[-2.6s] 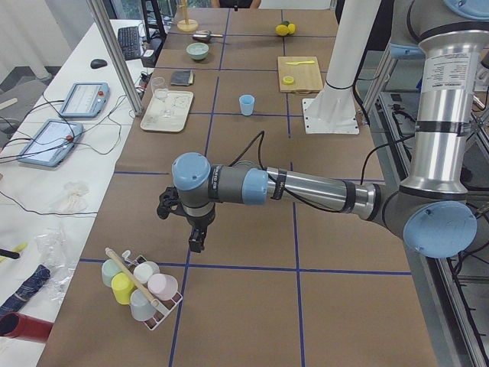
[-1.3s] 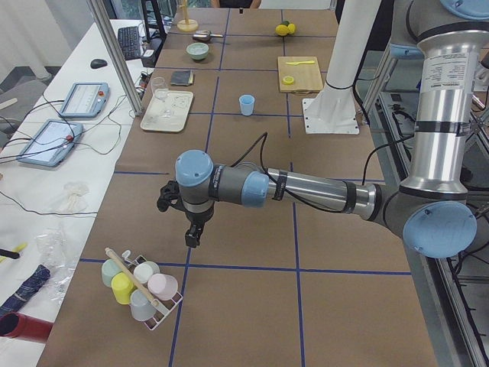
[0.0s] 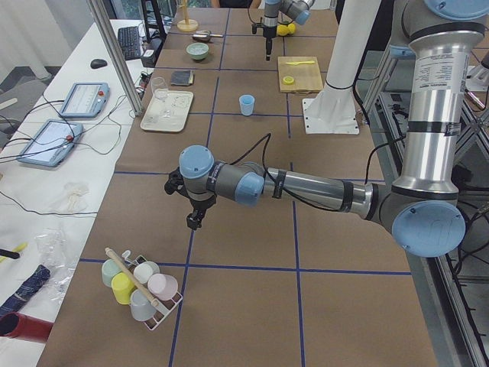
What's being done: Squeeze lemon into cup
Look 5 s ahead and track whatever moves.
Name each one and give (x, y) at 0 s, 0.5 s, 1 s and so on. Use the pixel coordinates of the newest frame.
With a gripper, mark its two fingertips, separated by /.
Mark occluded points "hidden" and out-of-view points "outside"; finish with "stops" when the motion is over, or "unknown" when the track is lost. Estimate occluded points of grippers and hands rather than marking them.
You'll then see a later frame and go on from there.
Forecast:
yellow lemon slice: (288, 79) (288, 79) (288, 79) (288, 79) (288, 79) (288, 79) (288, 78) (288, 77) (285, 74) (282, 71) (274, 72)
robot's right gripper: (267, 62)/(267, 56) (279, 73)/(278, 66) (285, 81)/(285, 72) (288, 83)/(288, 73) (289, 85)/(288, 75) (289, 85)/(288, 76) (288, 85)/(288, 77) (288, 83)/(288, 77) (287, 81)/(287, 76) (286, 76)/(286, 72) (274, 79)/(275, 76)

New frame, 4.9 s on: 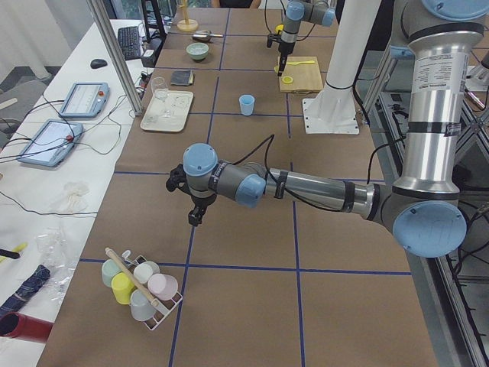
yellow lemon slice: (280, 70) (260, 79) (251, 88) (248, 92) (248, 93) (248, 93) hidden hidden hidden hidden hidden
robot's left gripper: (199, 222)/(212, 200) (199, 223)/(212, 201) (199, 223)/(212, 201) (199, 222)/(212, 201) (199, 222)/(212, 200) (199, 221)/(212, 200) (199, 222)/(212, 200) (199, 222)/(212, 200) (205, 206)/(211, 185) (212, 194)/(217, 176) (222, 193)/(226, 176)
robot's right gripper: (280, 77)/(280, 74) (258, 87)/(260, 83) (249, 98)/(251, 94) (247, 100)/(249, 96) (246, 101)/(248, 96) (246, 101)/(248, 95) (246, 101)/(249, 95) (246, 100)/(249, 93) (247, 82)/(251, 75) (245, 59)/(247, 51) (243, 47)/(243, 39)

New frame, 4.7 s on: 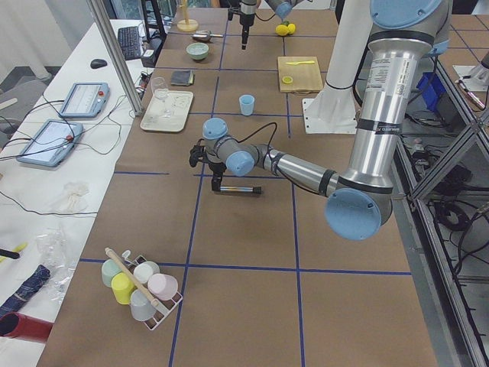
metal muddler with black tip: (237, 190) (237, 190) (237, 183) (236, 176) (233, 145) (228, 96) (235, 78) (240, 71) (239, 74) (239, 77) (239, 80)
robot's left gripper: (217, 191)/(222, 173) (223, 196)/(228, 181) (224, 198)/(227, 187) (225, 189)/(226, 184) (222, 148)/(224, 143) (216, 95)/(219, 90) (225, 72)/(227, 67) (232, 66)/(234, 62) (231, 70)/(233, 66) (232, 71)/(234, 67) (233, 74)/(235, 71)
robot's right gripper: (243, 51)/(244, 43) (243, 46)/(243, 38) (244, 46)/(244, 38) (244, 46)/(244, 38) (242, 42)/(242, 35) (239, 36)/(240, 29) (237, 33)/(239, 26) (237, 32)/(239, 25) (237, 32)/(239, 25) (237, 31)/(239, 24) (238, 27)/(240, 21)

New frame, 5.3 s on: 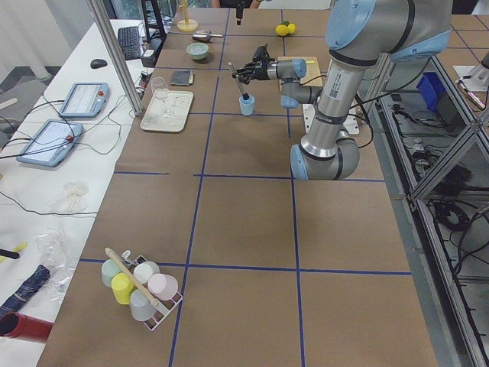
metal muddler with black tip: (238, 81) (239, 86) (240, 92) (242, 87) (234, 79) (220, 73) (218, 102) (217, 138) (217, 174) (217, 185) (218, 193)
robot's left gripper: (232, 76)/(234, 73) (232, 83)/(235, 80) (234, 88)/(237, 84) (235, 83)/(238, 80) (235, 65)/(238, 62) (214, 62)/(217, 59) (196, 101)/(200, 98) (193, 140)/(196, 136) (205, 176)/(206, 171) (207, 196)/(207, 191) (206, 197)/(207, 192)

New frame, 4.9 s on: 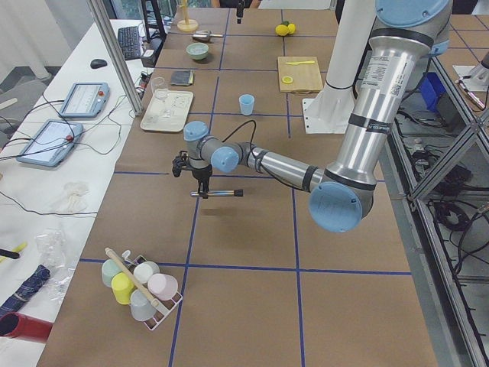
metal muddler with black tip: (217, 193) (222, 192) (227, 190) (230, 191) (231, 193) (231, 193) (231, 193) (231, 193) (231, 193) hidden hidden
robot's left gripper: (206, 198)/(207, 193) (214, 194)/(215, 189) (218, 194)/(219, 189) (219, 196)/(220, 191) (221, 198)/(221, 193) (220, 197)/(221, 192) (219, 198)/(221, 187) (211, 186)/(216, 170) (193, 194)/(201, 174) (203, 247)/(212, 222) (213, 249)/(221, 223)
robot's right gripper: (239, 25)/(241, 19) (239, 25)/(241, 19) (239, 25)/(241, 19) (239, 25)/(241, 19) (239, 24)/(241, 18) (239, 24)/(241, 18) (239, 24)/(241, 18) (238, 23)/(239, 17) (235, 18)/(235, 11) (235, 11)/(235, 5) (235, 10)/(235, 4)

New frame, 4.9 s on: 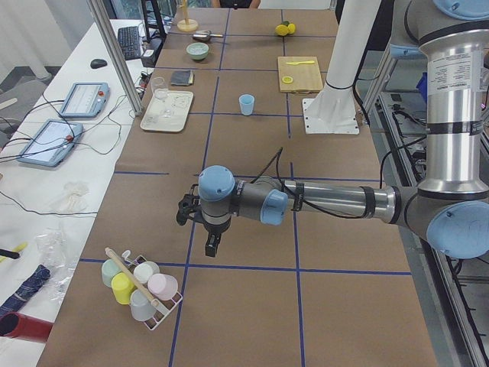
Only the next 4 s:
robot's left gripper: (213, 252)/(221, 226) (213, 242)/(221, 217) (216, 241)/(223, 216) (217, 249)/(227, 224) (215, 246)/(224, 221) (213, 249)/(222, 224) (213, 251)/(222, 225) (218, 255)/(226, 230) (225, 259)/(231, 233)

